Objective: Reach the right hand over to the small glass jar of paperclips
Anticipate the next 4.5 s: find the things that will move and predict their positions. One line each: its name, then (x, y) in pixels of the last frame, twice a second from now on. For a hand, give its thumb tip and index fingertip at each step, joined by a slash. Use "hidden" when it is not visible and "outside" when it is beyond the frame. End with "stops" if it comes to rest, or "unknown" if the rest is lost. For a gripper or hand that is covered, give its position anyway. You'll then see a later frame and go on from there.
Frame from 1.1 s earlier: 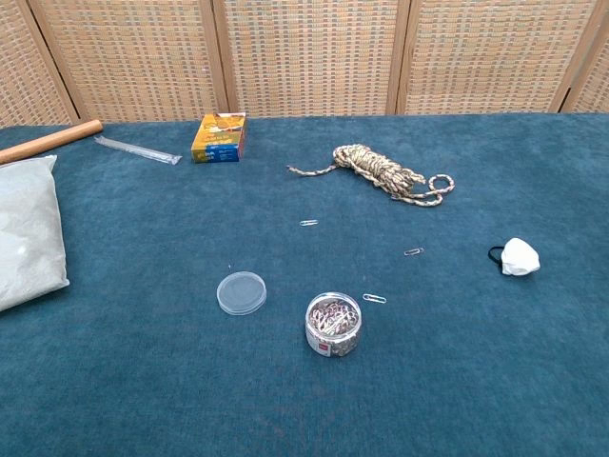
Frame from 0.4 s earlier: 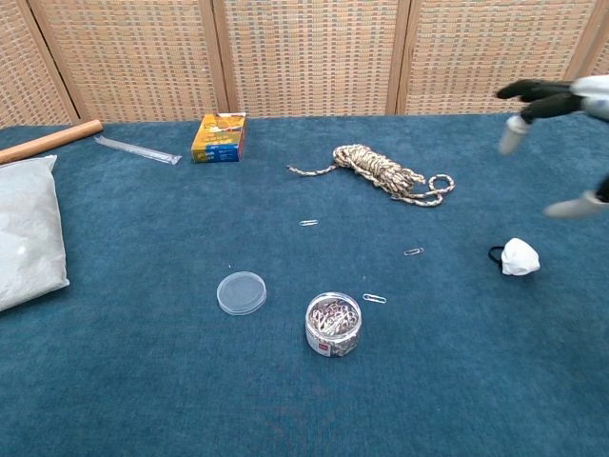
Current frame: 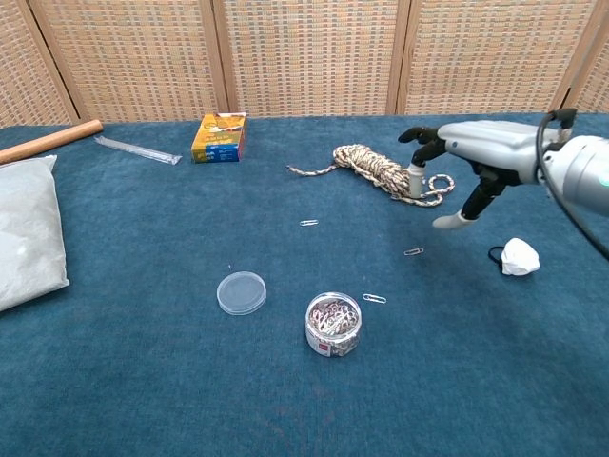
metal paperclip: (414, 251) (414, 251) (414, 251) (414, 251) (414, 251) (403, 238) (357, 253) (320, 296) (327, 304) (330, 314)
five-fingered robot hand: (435, 224)/(415, 196) (417, 239)/(406, 221) (411, 252)/(403, 237) (410, 254)/(404, 245) (409, 255)/(407, 251) (397, 241)/(396, 239) (352, 257)/(350, 254) (315, 301)/(312, 297) (324, 309)/(316, 300) (339, 321)/(309, 288)

